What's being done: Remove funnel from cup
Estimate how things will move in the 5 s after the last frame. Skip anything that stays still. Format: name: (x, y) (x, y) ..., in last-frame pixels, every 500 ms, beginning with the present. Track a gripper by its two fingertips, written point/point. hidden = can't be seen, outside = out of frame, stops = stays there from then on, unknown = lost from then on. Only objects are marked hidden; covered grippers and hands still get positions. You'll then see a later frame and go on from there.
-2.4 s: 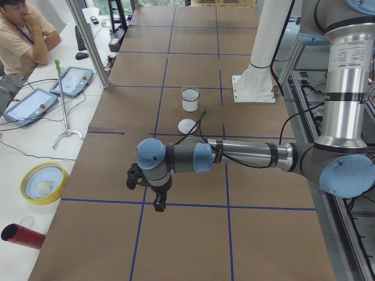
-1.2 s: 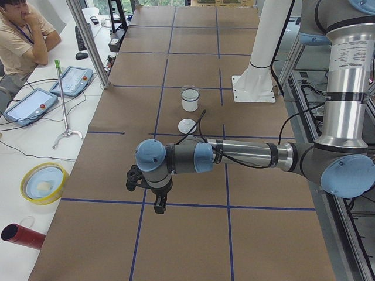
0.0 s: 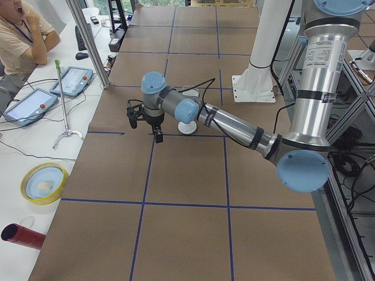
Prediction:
clear glass funnel: (189, 93) (189, 93) (189, 93) (189, 93) (189, 93) (189, 93) (189, 88) (182, 81) (161, 81) (141, 81) (138, 90)
black robot gripper: (159, 142)/(158, 138) (170, 109)/(165, 103) (179, 97)/(173, 92) (188, 87)/(182, 83) (187, 88)/(183, 85) (186, 90)/(183, 88) (184, 85)/(182, 84) (176, 77)/(174, 76) (155, 75)/(153, 74) (134, 73)/(132, 72) (134, 86)/(131, 84)

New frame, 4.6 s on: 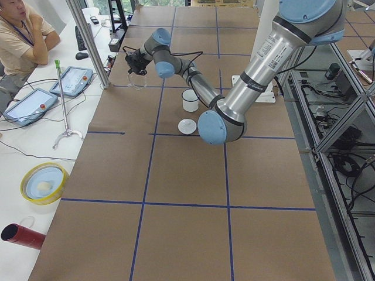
clear glass funnel: (138, 81) (138, 91) (138, 102) (138, 107) stops
white round lid: (187, 126) (187, 126) (187, 126) (187, 126) (187, 126) (187, 126) (187, 126) (187, 127) (188, 127) (185, 120) (183, 112)
black robot gripper: (131, 73)/(129, 72) (134, 88)/(132, 86) (138, 102)/(135, 99) (149, 109)/(146, 104) (165, 110)/(161, 104) (176, 116)/(170, 109) (188, 121)/(180, 114) (192, 124)/(185, 118) (190, 126)/(186, 122) (187, 118)/(183, 115) (186, 110)/(182, 106)

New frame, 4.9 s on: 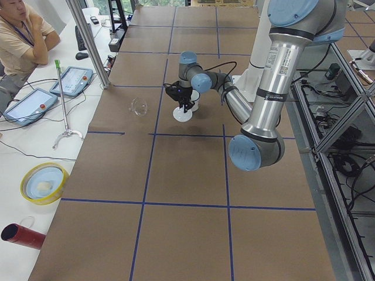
white round lid: (182, 114) (185, 106) (188, 98) (190, 91) (191, 92) stops
black robot gripper: (185, 112)/(181, 109) (187, 104)/(183, 100) (190, 95)/(186, 92) (192, 89)/(188, 86) (193, 89)/(189, 86) (194, 90)/(190, 87) stops

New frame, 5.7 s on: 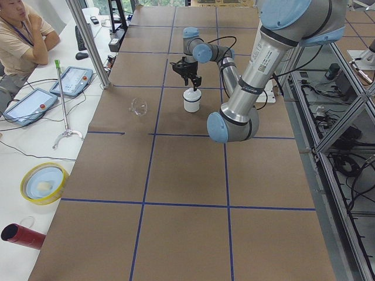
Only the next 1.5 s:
black robot gripper: (195, 91)/(186, 85) (162, 102)/(161, 97) (153, 133)/(154, 128) (147, 167)/(150, 161)

